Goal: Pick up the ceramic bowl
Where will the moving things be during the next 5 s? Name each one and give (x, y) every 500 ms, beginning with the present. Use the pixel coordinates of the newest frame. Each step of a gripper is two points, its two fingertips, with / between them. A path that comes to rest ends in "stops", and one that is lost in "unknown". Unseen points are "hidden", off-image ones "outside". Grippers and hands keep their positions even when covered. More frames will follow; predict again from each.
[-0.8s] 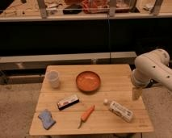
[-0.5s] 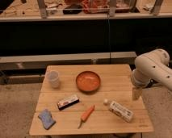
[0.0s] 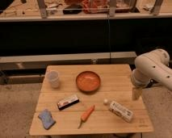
robot's right gripper: (133, 101)/(128, 81) (133, 101)/(128, 81) (132, 100)/(127, 80) (126, 95)/(120, 76) (121, 94)/(113, 76) (117, 93)/(107, 75) (114, 92)/(103, 75) (111, 91)/(99, 76) (109, 91)/(96, 77) (108, 91)/(94, 78) (106, 91)/(92, 79)

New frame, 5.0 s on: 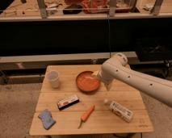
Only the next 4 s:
robot's right gripper: (106, 91)/(92, 79) (105, 91)/(90, 80) (104, 92)/(89, 82) (103, 93)/(89, 83) (102, 94)/(88, 85) (102, 95)/(88, 86) (100, 95)/(91, 89) (97, 92)/(95, 91) (98, 90)/(96, 89)

